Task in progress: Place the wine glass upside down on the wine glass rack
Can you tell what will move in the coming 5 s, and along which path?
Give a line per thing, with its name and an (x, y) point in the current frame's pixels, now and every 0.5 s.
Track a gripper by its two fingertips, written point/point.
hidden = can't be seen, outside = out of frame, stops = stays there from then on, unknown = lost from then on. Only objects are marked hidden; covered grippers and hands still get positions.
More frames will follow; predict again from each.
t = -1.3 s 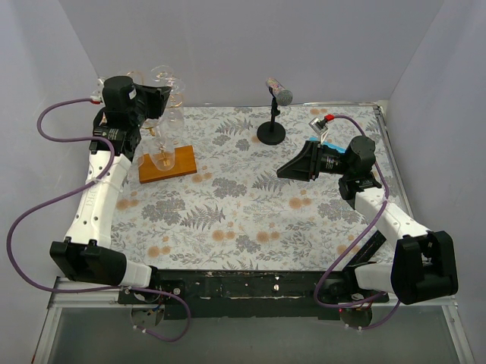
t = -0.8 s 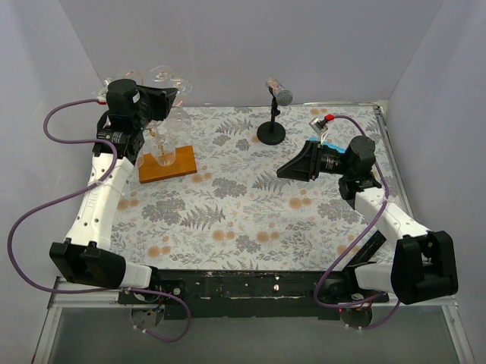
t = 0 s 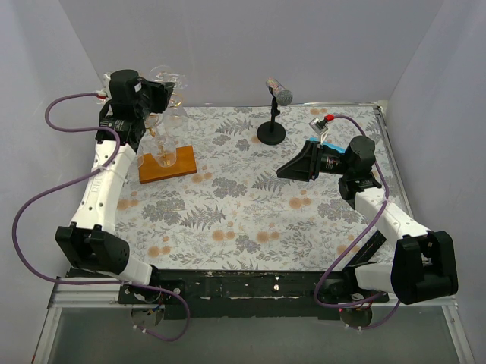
robot's left gripper: (171, 86)/(171, 83) (167, 87)/(167, 85) (165, 92)/(165, 88) (163, 93)/(164, 85) (160, 92)/(160, 82) (157, 91)/(158, 81) (150, 88)/(150, 76) (141, 82)/(140, 67) (132, 98)/(135, 70) (172, 136)/(195, 152) (161, 173)/(188, 186)
robot's right gripper: (278, 172)/(277, 170) (277, 173)/(277, 170) (277, 173)/(277, 171) (277, 173)/(277, 171) (277, 173)/(277, 171) (277, 173)/(277, 171) (277, 173)/(277, 171) (277, 174)/(277, 171) (277, 172)/(278, 169) (310, 153)/(323, 138) (337, 157)/(363, 145)

